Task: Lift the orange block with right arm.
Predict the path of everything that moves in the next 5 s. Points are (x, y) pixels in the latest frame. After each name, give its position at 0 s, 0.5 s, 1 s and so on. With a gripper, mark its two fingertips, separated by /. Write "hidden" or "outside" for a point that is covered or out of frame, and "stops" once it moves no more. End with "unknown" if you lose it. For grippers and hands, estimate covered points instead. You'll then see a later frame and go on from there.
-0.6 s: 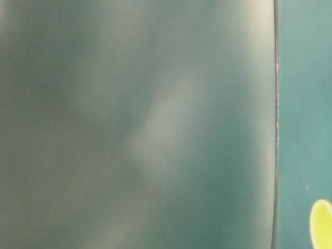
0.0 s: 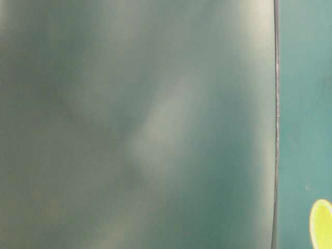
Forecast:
black and white robot gripper: outside outside (161, 6)/(169, 0) (216, 18)/(222, 3) (243, 19)/(244, 16) outside outside outside outside outside outside

